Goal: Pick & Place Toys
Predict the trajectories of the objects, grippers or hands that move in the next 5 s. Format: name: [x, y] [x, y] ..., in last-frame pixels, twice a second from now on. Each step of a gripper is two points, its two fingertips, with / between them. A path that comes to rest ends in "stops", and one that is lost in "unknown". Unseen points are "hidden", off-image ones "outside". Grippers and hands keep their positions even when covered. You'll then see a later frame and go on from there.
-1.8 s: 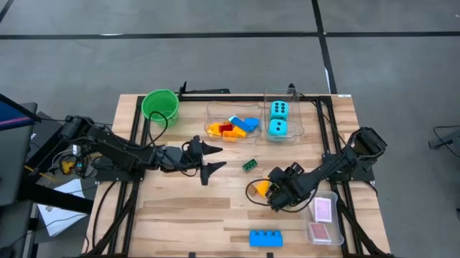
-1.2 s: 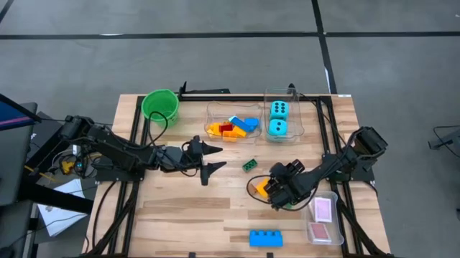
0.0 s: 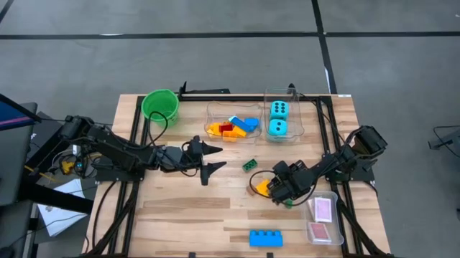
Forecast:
light green brick: hidden hidden hidden [264, 177] [262, 178] [261, 179] [260, 179] [259, 178] [258, 175] [257, 172] [253, 160]
brown wooden cylinder: [253, 190] [252, 190] [250, 191] [246, 193] [242, 195] [242, 195] [245, 193] [247, 192] [249, 191] stops
robot's left gripper: [223, 150]/[227, 162] [223, 150]/[227, 162] [222, 151]/[226, 163] [228, 163]/[229, 174] [245, 167]/[247, 174] [256, 177]/[257, 185] [255, 175]/[258, 182] [256, 176]/[257, 181] [256, 175]/[257, 178] [255, 172]/[256, 175] [252, 161]/[254, 164]
robot's right gripper: [277, 177]/[286, 170] [279, 177]/[283, 173] [271, 179]/[275, 174] [261, 179]/[264, 173] [259, 181]/[261, 175] [258, 181]/[261, 175] [255, 183]/[258, 176] [253, 182]/[256, 175] [253, 180]/[256, 173] [252, 183]/[256, 173] [254, 184]/[259, 172]

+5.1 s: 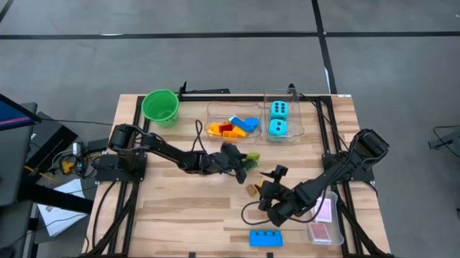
light green brick: [252, 157] [236, 141] [230, 131] [224, 124] [223, 123] hidden hidden [222, 133] stops
robot's left gripper: [251, 157]/[253, 160] [235, 141]/[239, 144] [227, 130]/[231, 132] [221, 124]/[225, 126] [220, 124]/[224, 126] [218, 123]/[225, 127] [219, 125]/[230, 132] [221, 131]/[231, 140] stops
robot's right gripper: [255, 184]/[260, 173] [256, 184]/[261, 173] [256, 184]/[261, 173] [257, 184]/[262, 173] [257, 184]/[262, 173] [257, 184]/[262, 173] [261, 182]/[267, 172] [274, 188]/[282, 180] [280, 195]/[289, 187] [281, 201]/[289, 193] [273, 194]/[280, 185]

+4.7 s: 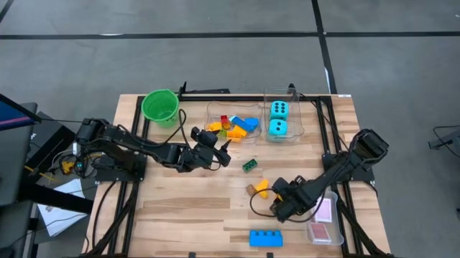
yellow brick: [280, 195] hidden hidden hidden [278, 193] [278, 193] [278, 193] [278, 193] hidden [263, 183] [262, 182]
brown wooden cylinder: [251, 190] [251, 190] [251, 190] [251, 190] [251, 190] [251, 190] [251, 190] [251, 190] [249, 191] [245, 193] [241, 194]
robot's left gripper: [221, 130]/[231, 139] [221, 130]/[231, 139] [221, 130]/[231, 139] [221, 130]/[231, 139] [221, 130]/[231, 139] [221, 130]/[231, 139] [221, 130]/[231, 139] [221, 130]/[231, 139] [223, 133]/[232, 142] [232, 145]/[237, 157] [246, 168]/[246, 181]
robot's right gripper: [279, 199]/[286, 191] [272, 192]/[277, 183] [282, 191]/[288, 181] [276, 187]/[284, 179] [274, 188]/[283, 178] [272, 190]/[281, 180] [275, 192]/[284, 182] [275, 190]/[281, 181] [275, 186]/[278, 181] [265, 186]/[267, 180] [263, 184]/[265, 178]

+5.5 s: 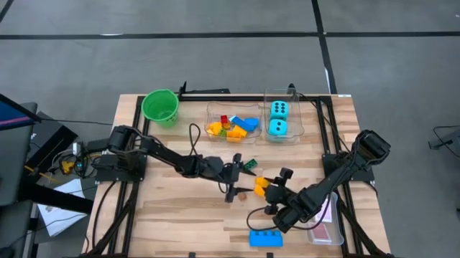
yellow brick: [262, 182] [259, 185] [257, 185] [257, 186] [256, 184] [252, 163] [231, 135] [226, 125] stops
robot's left gripper: [256, 176]/[254, 190] [257, 177]/[254, 191] [256, 177]/[254, 191] [256, 182]/[254, 187] [256, 182]/[254, 187] [252, 162]/[252, 167] [231, 131]/[235, 134] [225, 123]/[229, 126] stops

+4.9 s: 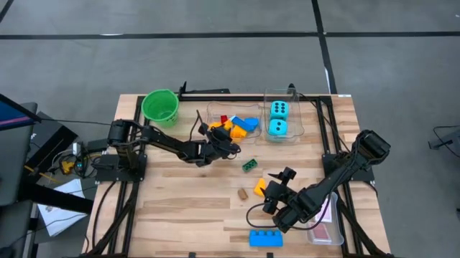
robot's left gripper: [225, 124]/[230, 127] [223, 122]/[232, 129] [230, 136]/[237, 147] [229, 139]/[236, 150] stops
robot's right gripper: [261, 187]/[268, 174] [261, 187]/[268, 174] [264, 194]/[270, 181] [266, 199]/[272, 186] [265, 201]/[270, 188] [264, 198]/[269, 186] [263, 197]/[268, 185] [265, 194]/[267, 189] [264, 191]/[264, 190] [263, 195]/[264, 190] [261, 197]/[264, 188]

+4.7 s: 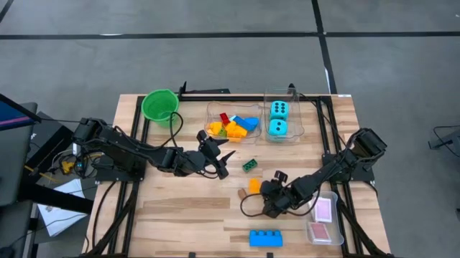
yellow wedge block: [254, 186] [252, 187] [252, 186] [252, 186] [252, 186] [250, 187] [248, 189] stops
brown wooden cylinder: [242, 194] [234, 195] [226, 196] [222, 196] stops
robot's right gripper: [262, 196]/[265, 189] [259, 199]/[262, 188] [257, 198]/[260, 187] [255, 198]/[258, 187] [254, 197]/[257, 186] [254, 197]/[256, 189] [254, 197]/[255, 193] [254, 199]/[254, 196] [254, 202]/[255, 192] [253, 202]/[256, 191] [249, 200]/[256, 189]

